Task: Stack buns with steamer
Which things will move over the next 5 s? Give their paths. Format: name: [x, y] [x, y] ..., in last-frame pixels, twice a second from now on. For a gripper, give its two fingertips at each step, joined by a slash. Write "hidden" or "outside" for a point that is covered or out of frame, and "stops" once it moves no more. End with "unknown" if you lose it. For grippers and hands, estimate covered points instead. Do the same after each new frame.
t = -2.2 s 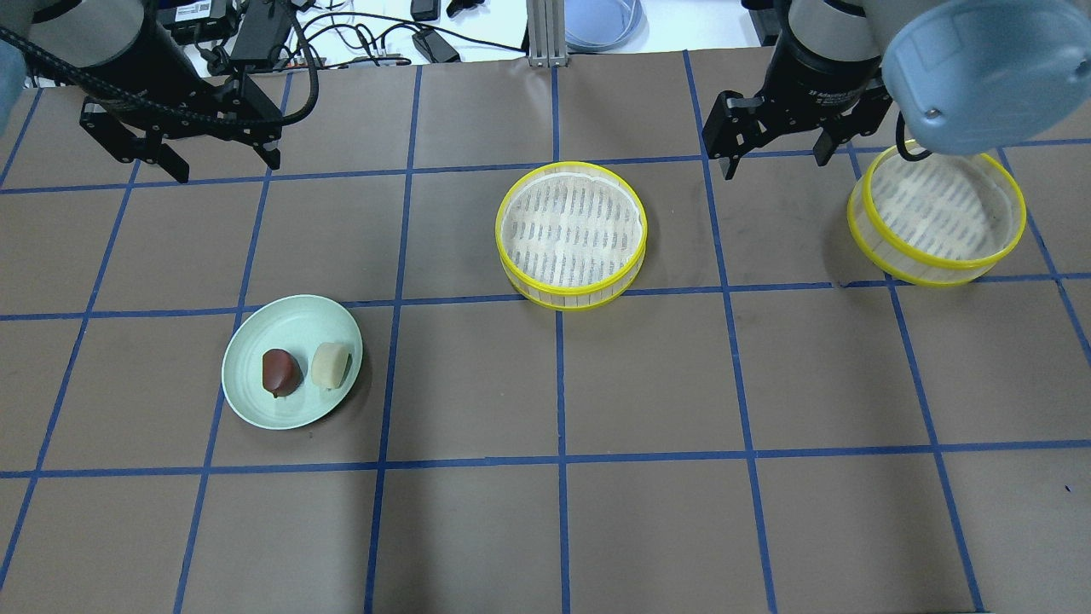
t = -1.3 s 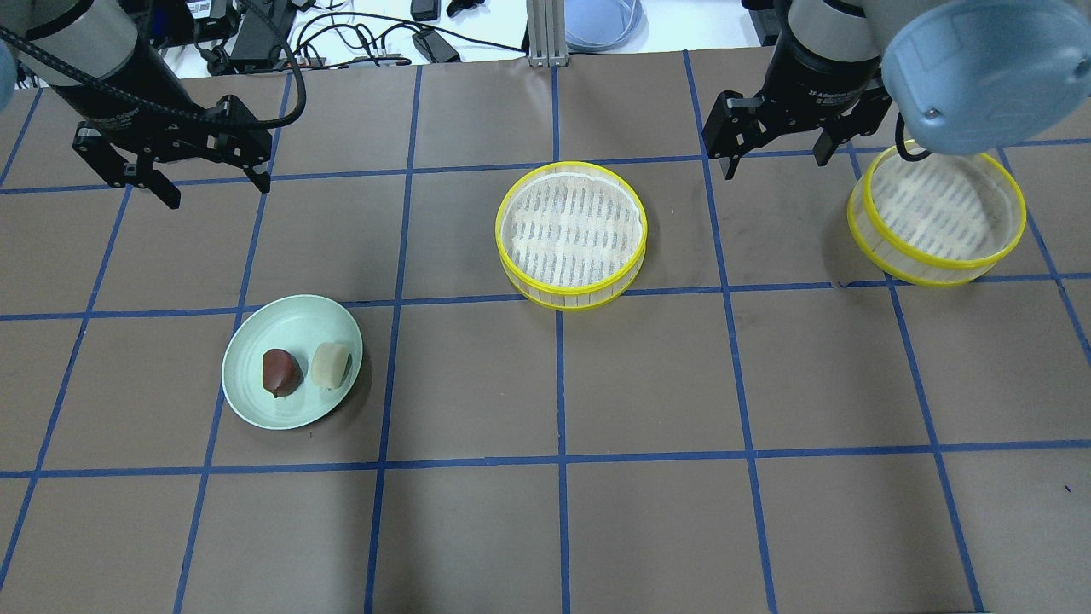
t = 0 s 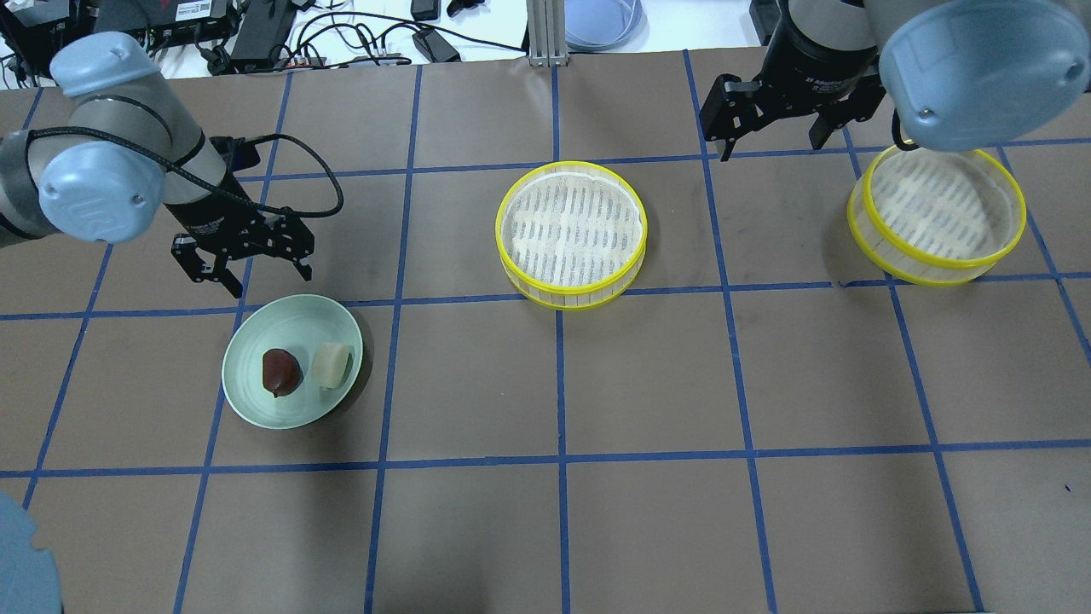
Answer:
white bun: [331, 363] [331, 363] [331, 363] [331, 363] [330, 364] [331, 355] [341, 309] [351, 264] [423, 232] [496, 201] [524, 216]
yellow-rimmed steamer tray: [936, 211] [936, 211] [936, 211] [936, 211] [936, 211] [937, 213] [941, 220] [946, 227] [937, 212] [928, 197] [900, 179]
robot's left gripper: [244, 295]/[307, 279] [265, 337]/[326, 327] [282, 348]/[341, 342] [294, 354]/[337, 351] [298, 358]/[338, 354] [312, 359]/[332, 357] [311, 332]/[314, 331] [339, 262]/[341, 261] [425, 177]/[427, 175] [493, 175]/[494, 173] [511, 201]/[521, 187]
robot's right gripper: [725, 155]/[810, 146] [771, 132]/[853, 128] [885, 151]/[960, 149] [950, 163]/[1019, 163] [976, 176]/[1040, 175] [982, 191]/[1034, 183] [986, 202]/[1022, 195] [1006, 208]/[1023, 205] [1024, 196]/[1030, 195] [1016, 181]/[1023, 180] [978, 165]/[985, 164]

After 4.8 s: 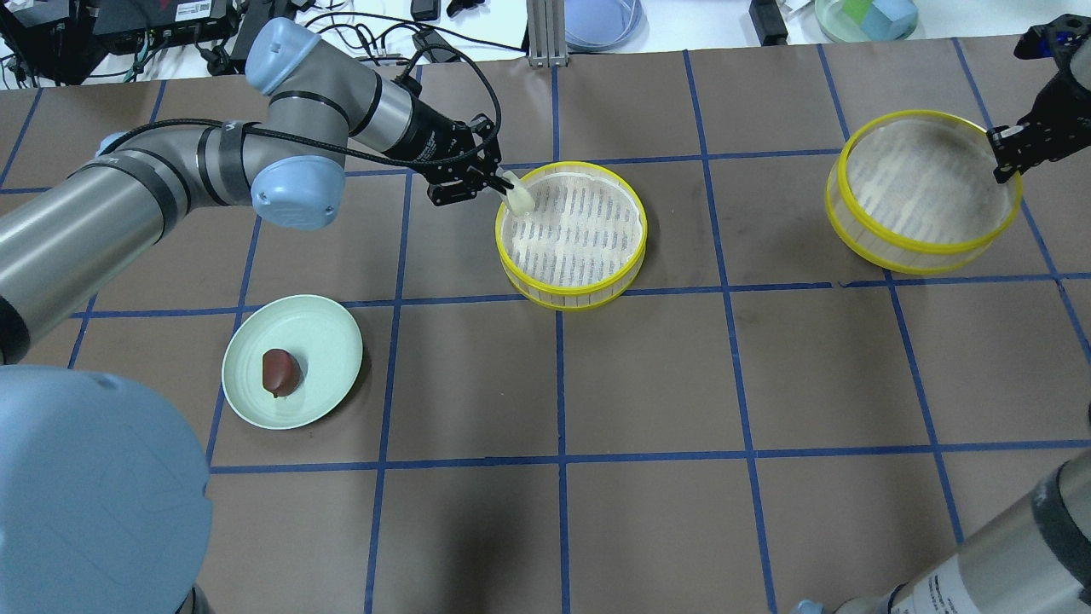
white bun: [518, 194] [533, 221] [545, 220] hidden hidden hidden hidden hidden hidden hidden hidden
brown bun: [280, 372] [280, 372] [280, 372] [280, 372] [280, 372] [280, 372] [279, 371] [273, 360] [277, 326] [275, 281] [282, 236]
yellow-rimmed steamer tray: [924, 191] [872, 172] [813, 171] [732, 182] [651, 193] [585, 202] [571, 205] stops
robot's left gripper: [511, 193]/[513, 190] [502, 199]/[526, 161] [429, 170]/[471, 122] [259, 204]/[318, 174] [236, 305]/[297, 286] [257, 360]/[315, 342] [249, 371]/[306, 358] [272, 361]/[287, 357] [274, 323]/[284, 319] [271, 274]/[278, 271] [275, 230]/[281, 226]
robot's right gripper: [994, 174]/[1000, 173] [956, 163]/[963, 163] [906, 156]/[914, 156] [799, 158]/[807, 158] [700, 185]/[707, 186] [663, 214]/[669, 216] [648, 216]/[655, 217] stops

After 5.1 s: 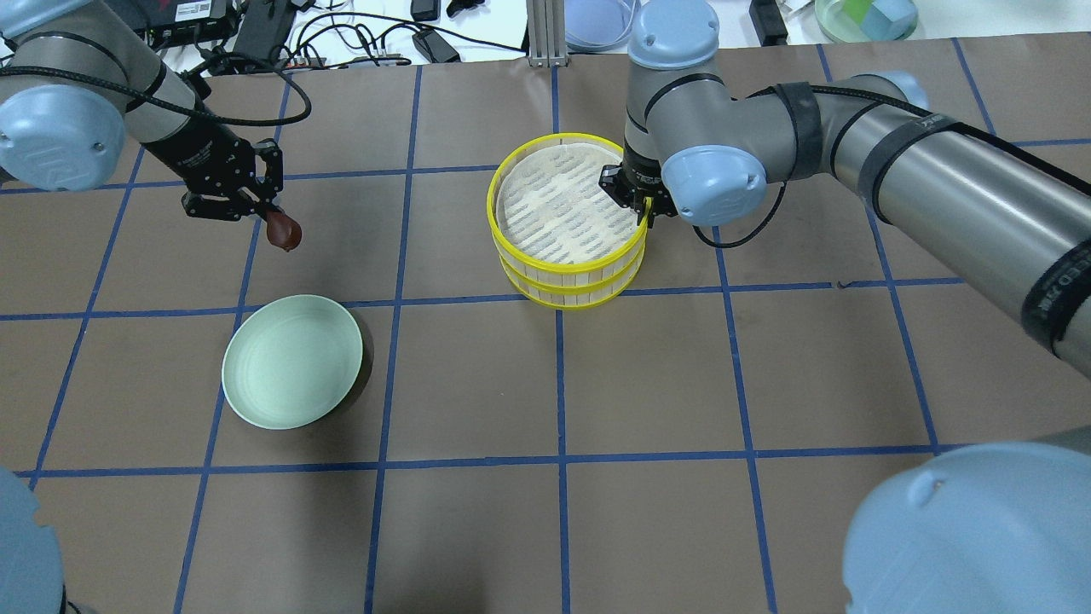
brown bun: [283, 230] [338, 168] [409, 124] [499, 145] [526, 173] [550, 173] [561, 171] stops
robot's left gripper: [277, 224]/[283, 220] [325, 161]/[331, 156] [416, 111]/[419, 104] [507, 138]/[511, 131] [518, 174]/[531, 153] [501, 179]/[536, 121] [438, 147]/[487, 98] [278, 149]/[347, 128] [179, 168]/[265, 161] [166, 188]/[256, 181] [171, 198]/[262, 191]
robot's right gripper: [643, 221]/[650, 222] [638, 218]/[656, 221] [661, 186]/[724, 193] [755, 180]/[839, 177] [756, 189]/[847, 187] [728, 185]/[819, 179] [726, 188]/[817, 182] [726, 187]/[816, 181] [736, 187]/[827, 179] [745, 187]/[838, 178] [745, 187]/[838, 179]

